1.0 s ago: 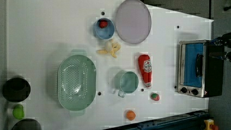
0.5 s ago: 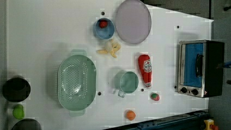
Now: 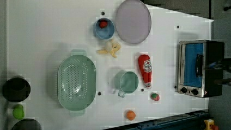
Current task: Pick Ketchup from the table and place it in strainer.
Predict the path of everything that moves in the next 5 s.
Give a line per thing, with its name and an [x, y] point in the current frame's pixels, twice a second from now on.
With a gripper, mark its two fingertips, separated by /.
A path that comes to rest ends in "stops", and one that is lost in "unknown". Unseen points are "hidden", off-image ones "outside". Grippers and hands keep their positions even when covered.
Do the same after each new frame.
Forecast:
red plush ketchup bottle: [145, 70] [145, 70] [145, 70] [145, 70] [145, 70] [147, 68] [159, 66] [158, 65] [137, 69] [94, 80] [76, 82]
black robot gripper: [204, 68]/[214, 82] [170, 73]/[182, 79] [158, 68]/[170, 68] [149, 69]/[160, 69] [142, 71]/[151, 71] [142, 71]/[150, 71] [153, 69]/[160, 69] [150, 69]/[157, 70] [128, 74]/[136, 75] [87, 84]/[95, 84] [72, 83]/[84, 83]

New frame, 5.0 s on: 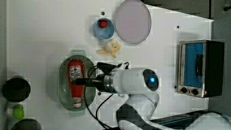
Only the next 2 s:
black robot gripper: [72, 82]/[84, 83] [116, 75]/[130, 80] [160, 68]/[176, 78] [195, 57]/[205, 72] [211, 51]/[217, 69]

